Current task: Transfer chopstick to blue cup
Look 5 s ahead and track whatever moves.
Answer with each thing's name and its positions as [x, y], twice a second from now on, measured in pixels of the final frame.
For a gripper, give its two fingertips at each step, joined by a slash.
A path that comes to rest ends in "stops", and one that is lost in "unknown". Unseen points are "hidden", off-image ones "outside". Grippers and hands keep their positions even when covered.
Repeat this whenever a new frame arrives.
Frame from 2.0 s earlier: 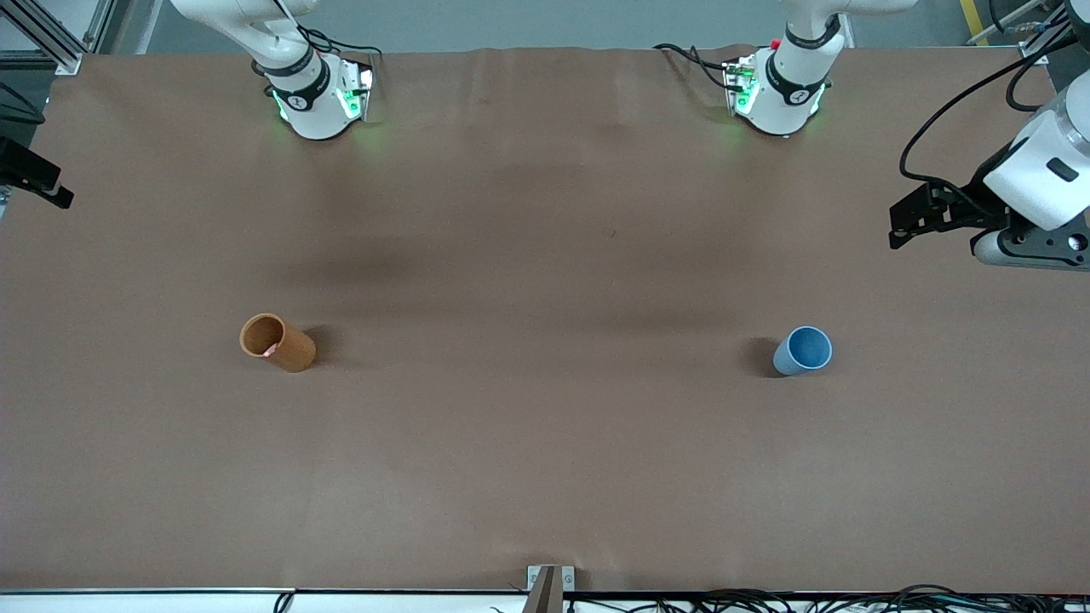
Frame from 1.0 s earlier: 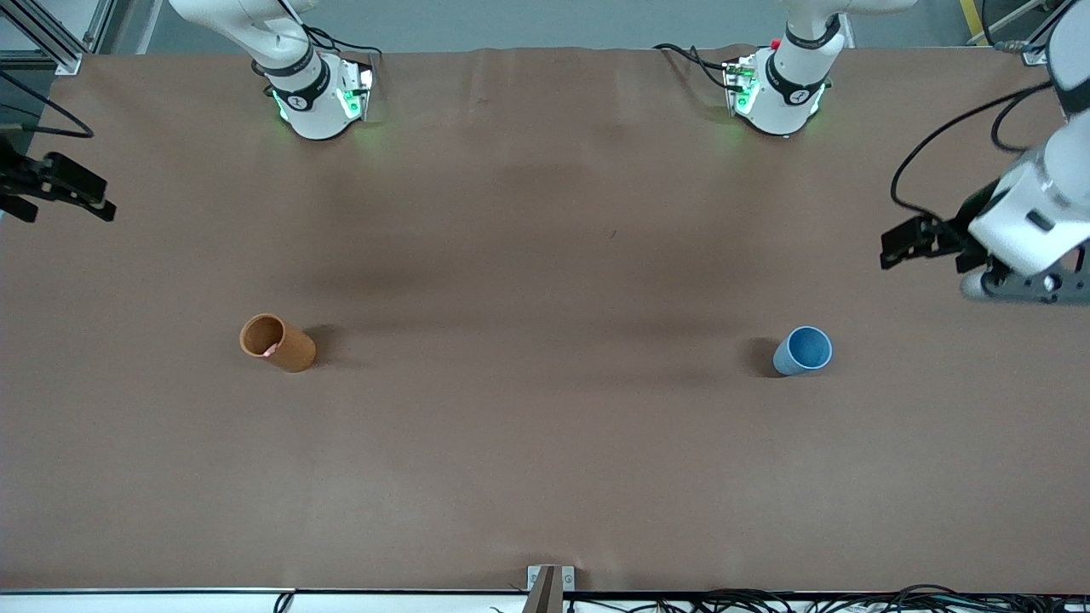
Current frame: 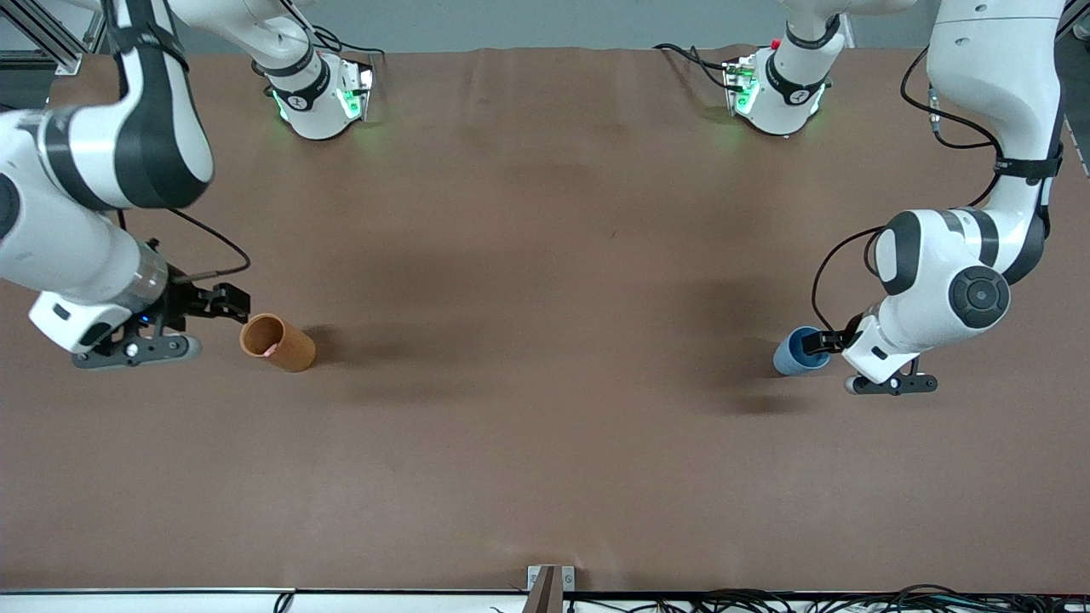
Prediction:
blue cup: [802, 351] [802, 351] [799, 351] [800, 355] [747, 344] [623, 326] [554, 325] [538, 327] stops
pink chopstick: [278, 347] [278, 347] hidden hidden hidden [278, 339] [278, 339] [267, 339] [238, 336] [275, 314] [359, 295]
robot's left gripper: [810, 351]/[858, 349] [809, 355]/[844, 354] [812, 355]/[820, 355] [835, 358]/[837, 358] [761, 337]/[764, 336] [627, 315]/[630, 313] [569, 322]/[571, 320] [550, 319]/[552, 318] [553, 323]/[556, 322] [551, 322]/[555, 320] [538, 330]/[563, 317]
robot's right gripper: [186, 325]/[244, 318] [217, 352]/[266, 345] [231, 359]/[272, 353] [242, 360]/[270, 357] [249, 360]/[264, 358] [252, 359]/[259, 358] [251, 359]/[257, 358] [231, 353]/[238, 352] [203, 343]/[210, 342] [235, 315]/[243, 314] [332, 292]/[339, 293]

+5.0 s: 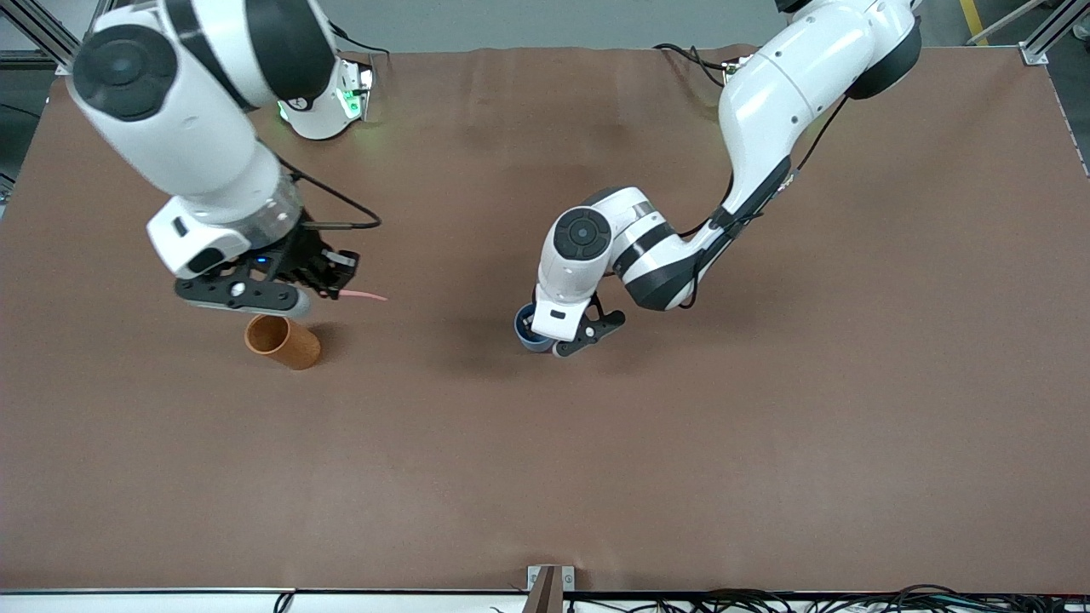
pink chopstick: [356, 295] [448, 309] [504, 316] [523, 316] [530, 325] [519, 339] stops
robot's left gripper: [539, 330]/[563, 317] [568, 333]/[616, 309] [728, 330]/[787, 314] [859, 271]/[929, 273] [898, 222]/[972, 228] [893, 224]/[968, 231] stops
robot's right gripper: [329, 292]/[336, 293] [424, 304]/[430, 306] [483, 307]/[489, 309] [500, 308]/[505, 310] [515, 315]/[520, 317] [509, 315]/[527, 322] [444, 311]/[497, 333] [276, 265]/[340, 279] [116, 211]/[186, 221] [13, 180]/[90, 185] outside/[52, 194]

